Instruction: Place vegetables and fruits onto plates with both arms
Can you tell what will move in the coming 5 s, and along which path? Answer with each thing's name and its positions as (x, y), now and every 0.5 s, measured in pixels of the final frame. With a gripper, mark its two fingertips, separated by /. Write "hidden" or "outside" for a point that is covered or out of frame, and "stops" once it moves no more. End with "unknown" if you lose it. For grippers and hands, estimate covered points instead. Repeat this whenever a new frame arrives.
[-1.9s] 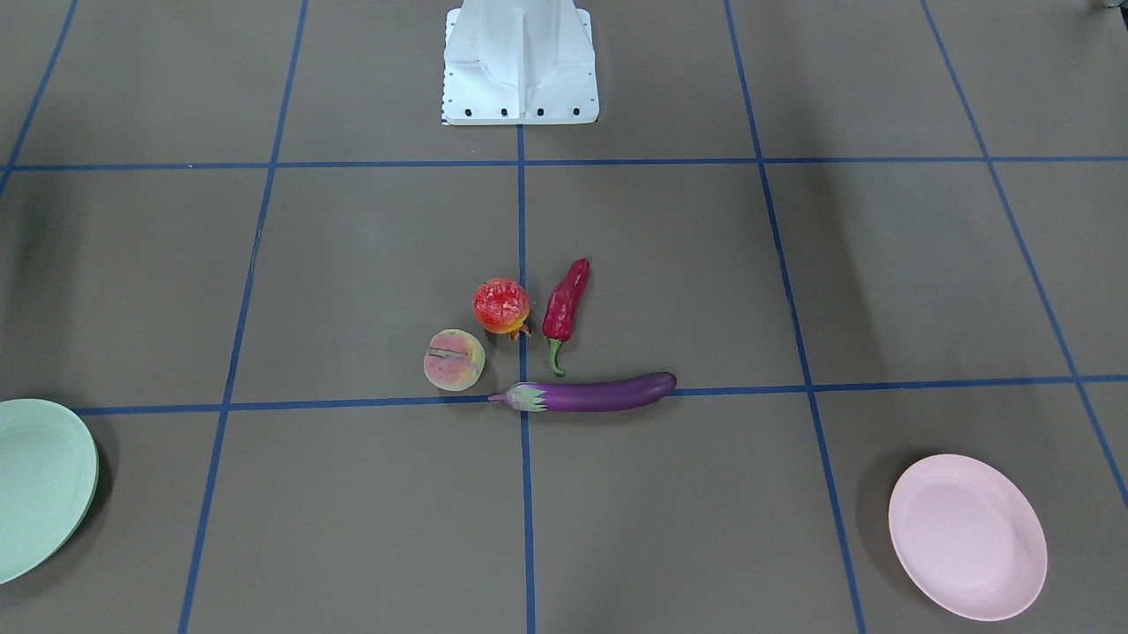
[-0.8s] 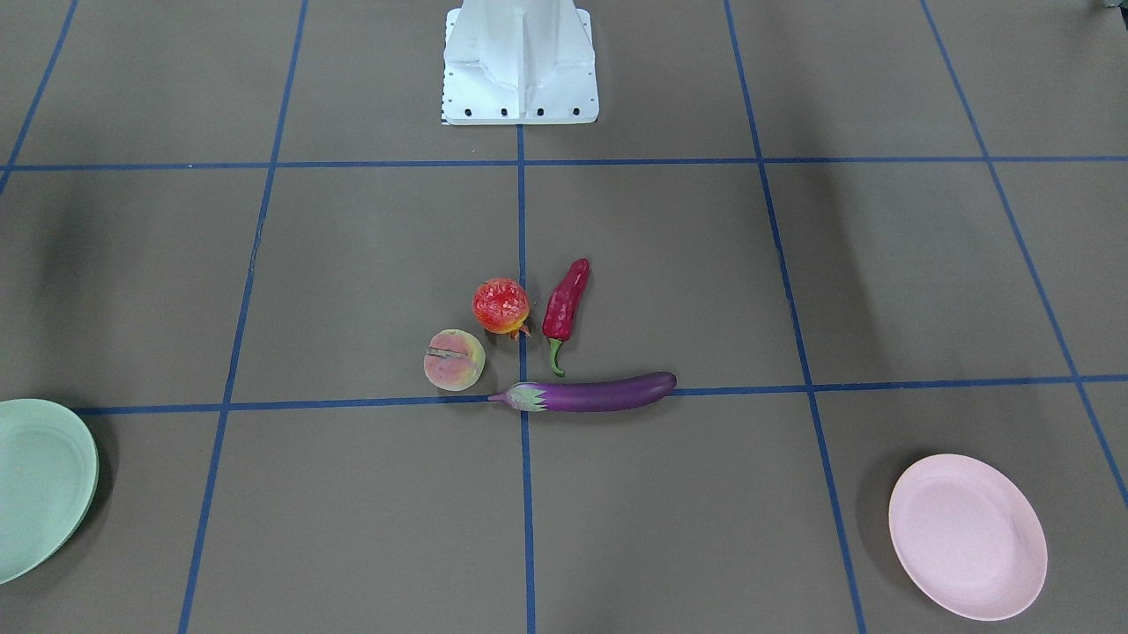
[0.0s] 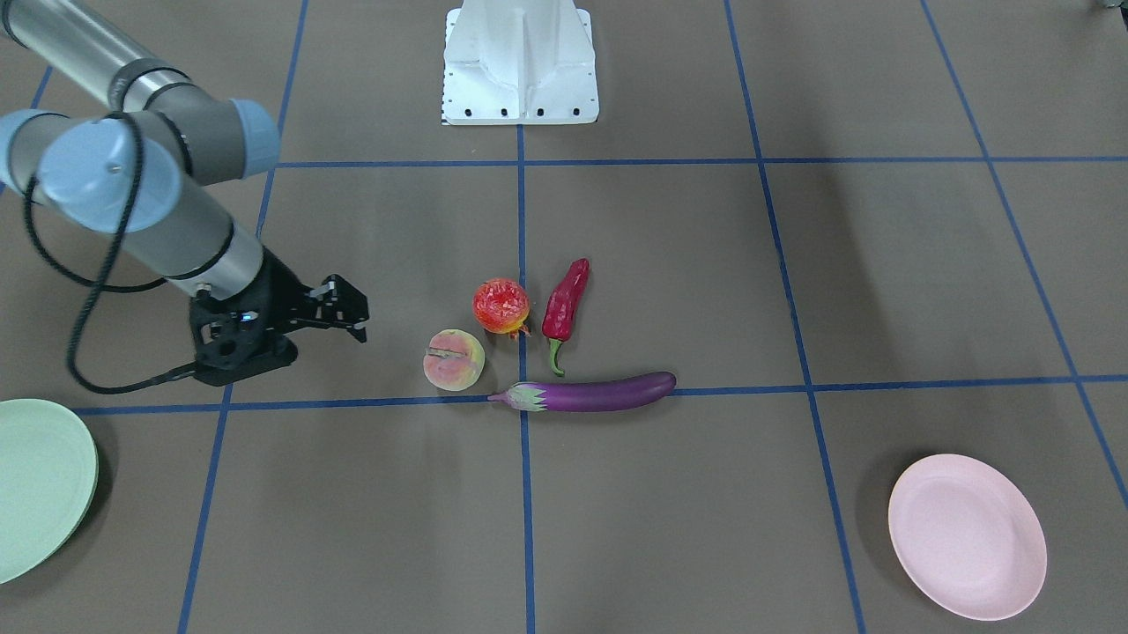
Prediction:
yellow-pink peach: (453, 359) (453, 359) (453, 359) (453, 359) (424, 370) (377, 388) (258, 410) (135, 432) (12, 454) (0, 469) (0, 483)
robot's right gripper: (371, 338)/(302, 360) (479, 353)/(415, 367) (488, 349)/(422, 361) (482, 352)/(418, 362) (475, 356)/(422, 364) (419, 373)/(360, 387) (229, 403)/(162, 431) (30, 424)/outside outside outside (142, 424)/(62, 473)

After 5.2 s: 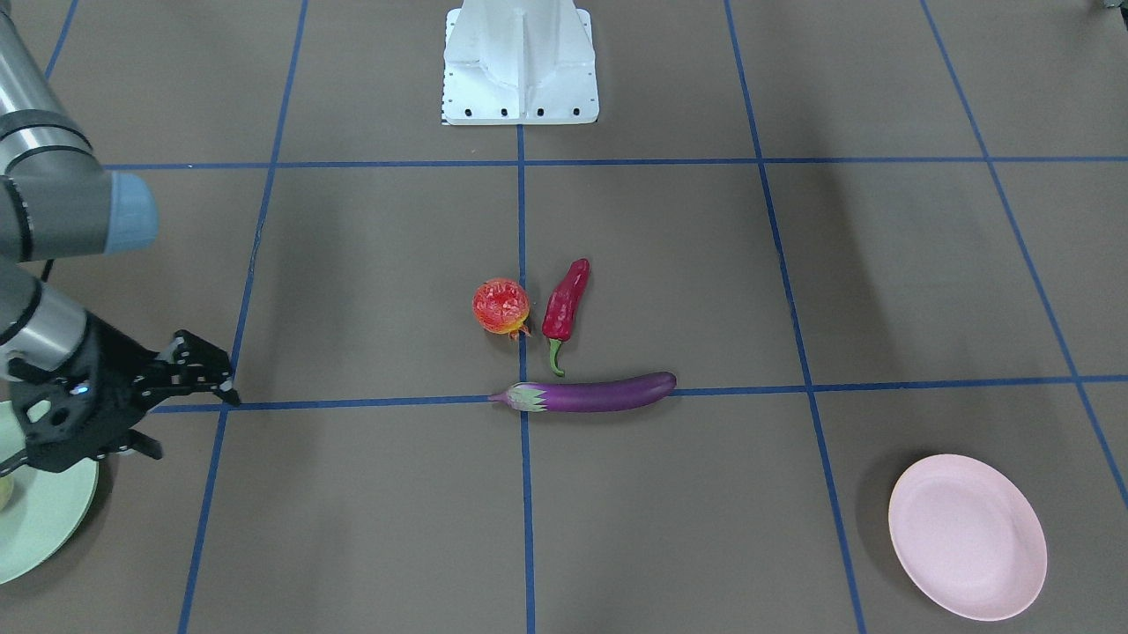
red pomegranate: (500, 306) (500, 306) (500, 306) (500, 306) (500, 306) (491, 314) (482, 321) (350, 367) (159, 426) (49, 440) (8, 447)
robot's right gripper: (243, 402)/(170, 450) (429, 366)/(363, 402) (502, 330)/(442, 360) (519, 307)/(464, 335) (525, 293)/(471, 321) (527, 286)/(475, 313) (525, 289)/(481, 313) (406, 351)/(349, 372) (169, 412)/(99, 433) (16, 430)/outside outside

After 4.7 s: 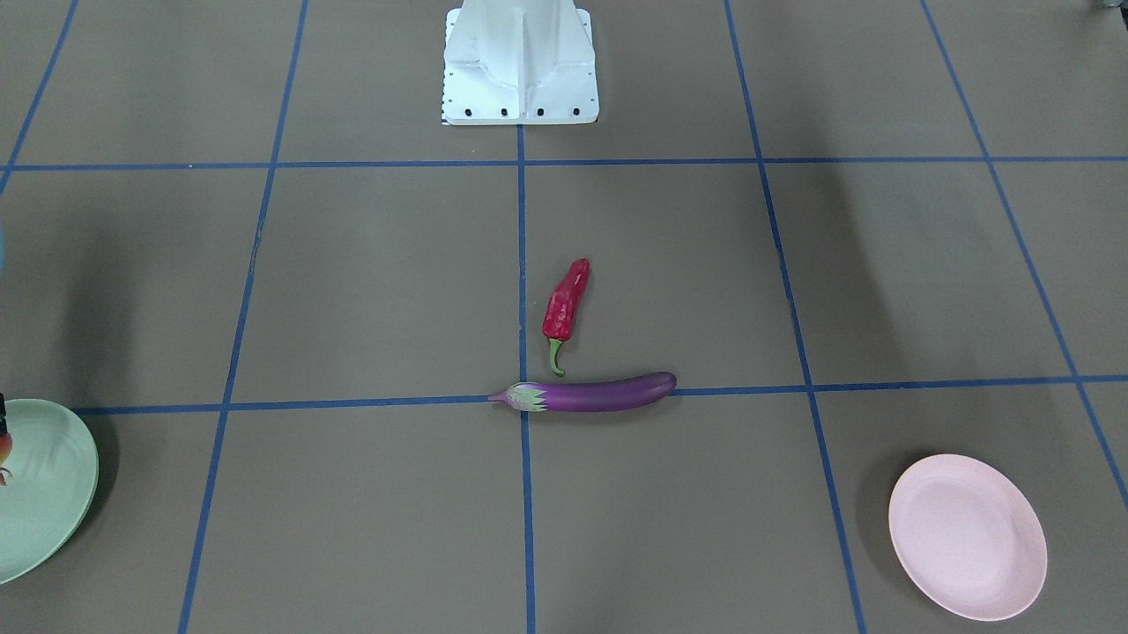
red pomegranate: (0, 446) (15, 449) (30, 452) stops
robot's left gripper: outside outside outside outside outside/(1072, 309) (958, 351)/(897, 319) (794, 378)/(741, 332) (716, 401)/(671, 348) (645, 420)/(607, 366) (649, 435)/(615, 381) (646, 427)/(618, 382)

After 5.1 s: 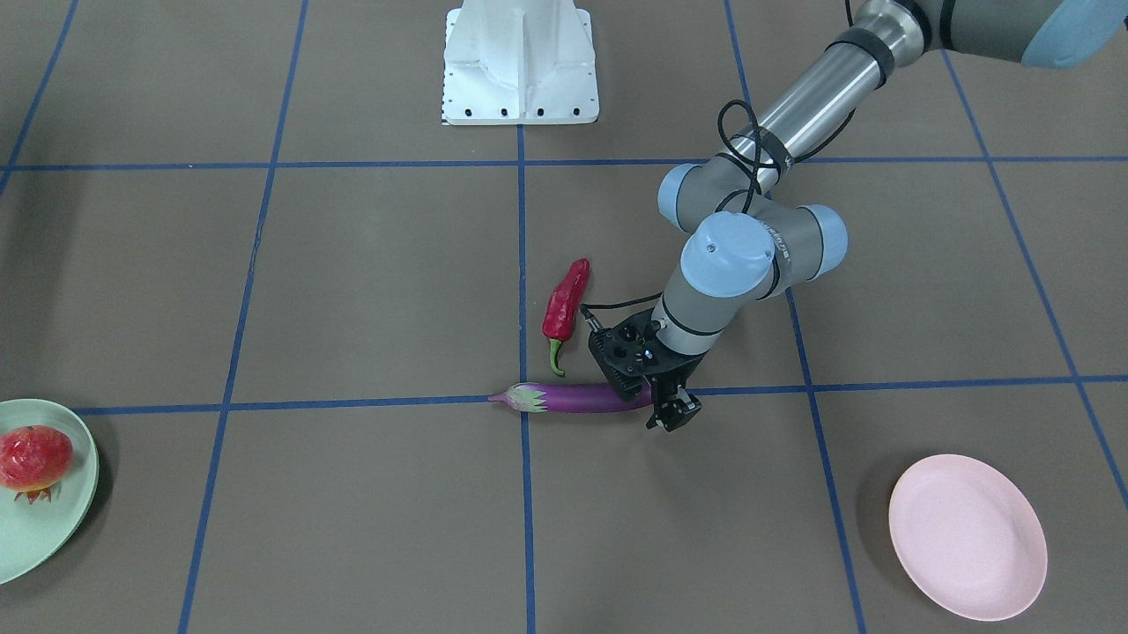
purple eggplant: (589, 394) (614, 417) (717, 453) (863, 498) (1010, 542) (987, 544) (973, 543) stops
robot's left gripper: (647, 426)/(621, 384) (681, 410)/(663, 389) (780, 409)/(752, 393) (982, 428)/(954, 426) (1015, 467)/(992, 471) (1008, 469)/(961, 473) (980, 456)/(917, 451) (765, 401)/(706, 391) (602, 351)/(538, 346) (567, 335)/(509, 331) (581, 337)/(527, 335)

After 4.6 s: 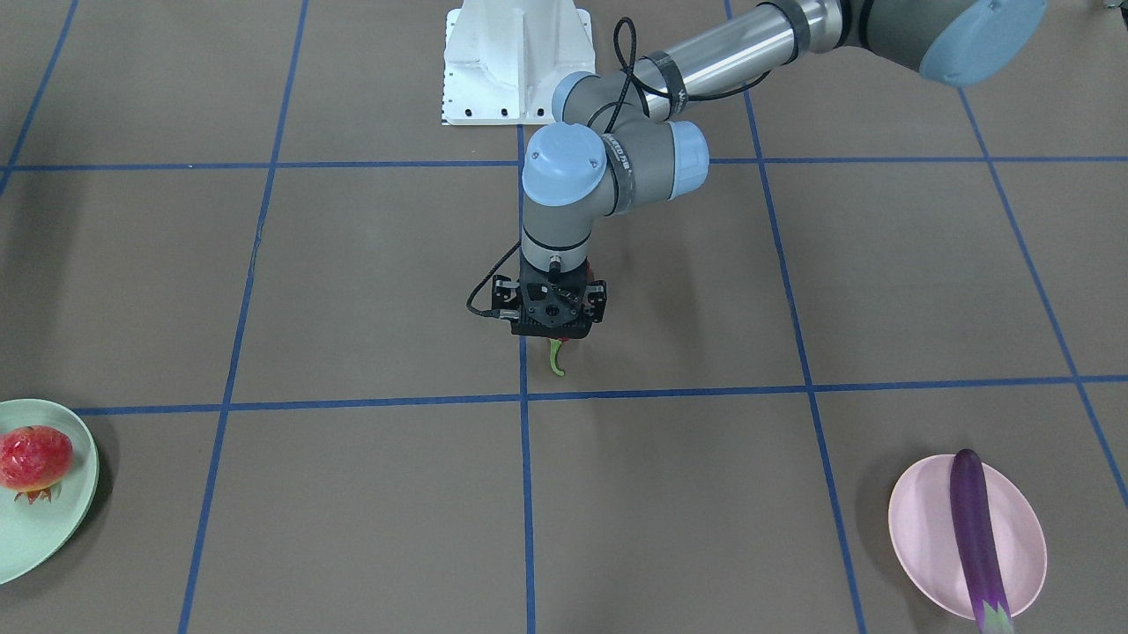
red chili pepper: (564, 308) (565, 308) (567, 307) (605, 323) (730, 380) (855, 436) (944, 482) (937, 498) (931, 511) stops
robot's left gripper: (568, 335)/(511, 332) (583, 337)/(529, 335) (583, 329)/(541, 328) (576, 312)/(551, 312) (657, 376)/(630, 376) (863, 473)/(832, 470) (970, 508)/(936, 504) (1018, 515)/(934, 501) (1076, 440)/(996, 426) outside/(1097, 303) outside

